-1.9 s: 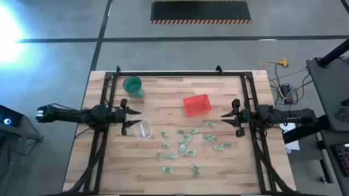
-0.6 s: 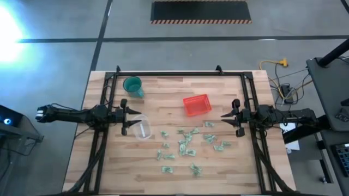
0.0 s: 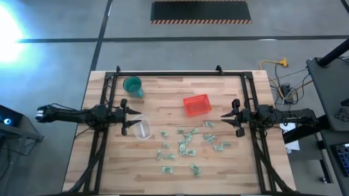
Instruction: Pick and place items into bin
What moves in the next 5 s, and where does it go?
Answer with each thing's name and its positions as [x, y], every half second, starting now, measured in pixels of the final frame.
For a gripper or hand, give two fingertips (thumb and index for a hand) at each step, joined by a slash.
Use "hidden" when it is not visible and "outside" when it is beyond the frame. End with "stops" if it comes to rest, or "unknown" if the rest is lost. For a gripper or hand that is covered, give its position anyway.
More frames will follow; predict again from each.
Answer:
robot's left gripper: [141, 114]/[142, 120] [141, 114]/[142, 120] [141, 114]/[142, 120] [141, 114]/[142, 120] [141, 113]/[142, 119] [142, 115]/[142, 120] [142, 115]/[142, 121] [142, 113]/[142, 119] [143, 113]/[143, 119] [148, 113]/[148, 120] [157, 111]/[157, 118]
robot's right gripper: [221, 119]/[221, 117] [221, 119]/[221, 117] [221, 119]/[221, 117] [221, 119]/[221, 117] [223, 117]/[223, 115] [223, 117]/[223, 115] [220, 119]/[220, 116] [216, 125]/[216, 123] [216, 125]/[215, 123] [216, 123]/[216, 121] [217, 121]/[217, 119]

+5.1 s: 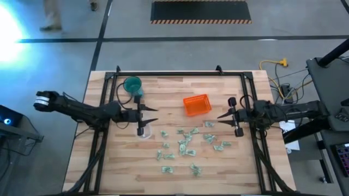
hand on the right: outside outside outside outside outside outside outside [44, 39]/[50, 41] [52, 81]/[59, 82] [55, 170]/[61, 171] outside
robot's left gripper: [158, 110]/[159, 117] [163, 118]/[163, 125] [165, 140]/[164, 146] [166, 142]/[166, 148] [166, 141]/[166, 147] [164, 140]/[165, 146] [165, 141]/[165, 147] [165, 144]/[165, 145] [167, 141]/[167, 141] [162, 135]/[162, 135] [145, 129]/[145, 129]

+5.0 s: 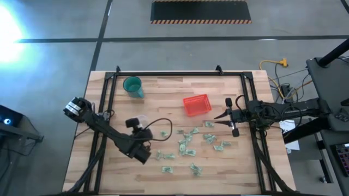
green wrapped candy: [212, 139] [212, 139] [212, 139] [212, 139] [212, 139] [212, 139] [212, 139] [211, 139] [211, 140] [209, 135] [206, 120]
robot's left gripper: [145, 129]/[145, 129] [142, 128]/[143, 128] [142, 127]/[143, 131] [143, 129]/[144, 133] [156, 137]/[156, 141] stops
robot's right gripper: [214, 122]/[214, 119] [214, 122]/[214, 120] [216, 136]/[215, 134] [214, 139]/[214, 137] [214, 140]/[213, 138] [214, 138]/[213, 136] [214, 139]/[214, 136] [214, 138]/[213, 136] [213, 137]/[213, 137] [212, 136]/[212, 136] [209, 116]/[209, 116]

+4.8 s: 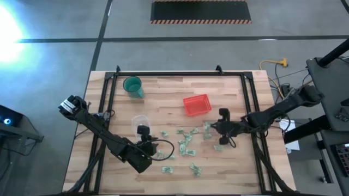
green wrapped candy: [208, 128] [203, 108] [200, 103] [200, 104] stops
robot's left gripper: [158, 138]/[158, 142] [158, 138]/[158, 142] [158, 137]/[158, 142] [158, 137]/[158, 142] [160, 140]/[160, 144] [166, 135]/[166, 139] [165, 133]/[165, 137] [165, 132]/[165, 136] [165, 132]/[165, 134] [166, 132]/[166, 132] [164, 128]/[164, 128]
robot's right gripper: [210, 124]/[210, 124] [207, 106]/[207, 106] [204, 101]/[204, 101] [203, 100]/[203, 100] [201, 105]/[202, 101] [201, 112]/[201, 107] [202, 114]/[203, 110] stops

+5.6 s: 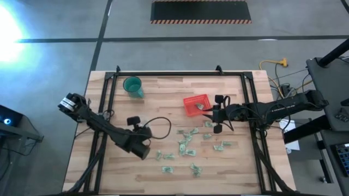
robot's left gripper: [146, 130]/[146, 130] [144, 129]/[144, 129] [143, 128]/[144, 131] [144, 131]/[145, 134] [150, 137]/[150, 140] stops
robot's right gripper: [203, 114]/[203, 111] [203, 114]/[203, 111] [203, 122]/[202, 120] [199, 135]/[198, 133] [192, 133]/[191, 131] [193, 133]/[192, 129] [192, 132]/[191, 128] [192, 132]/[191, 128] [192, 132]/[191, 129] [192, 131]/[192, 130] [192, 129]/[192, 129]

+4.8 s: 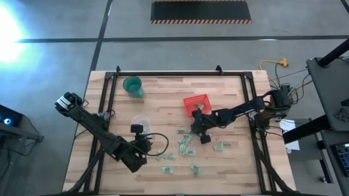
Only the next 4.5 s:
green wrapped candy: [194, 131] [194, 121] [195, 107] [196, 103] [195, 108] stops
robot's left gripper: [152, 138]/[152, 142] [152, 137]/[152, 141] [152, 137]/[153, 141] [153, 137]/[153, 141] [156, 145]/[156, 149] [161, 150]/[161, 153] [161, 154]/[160, 157] [162, 149]/[162, 152] [160, 148]/[160, 155] [161, 150]/[160, 157]
robot's right gripper: [192, 130]/[192, 130] [194, 120]/[194, 120] [196, 107]/[196, 106] [196, 103]/[197, 102] [197, 107]/[197, 103] [200, 114]/[201, 110] [202, 116]/[202, 112] stops

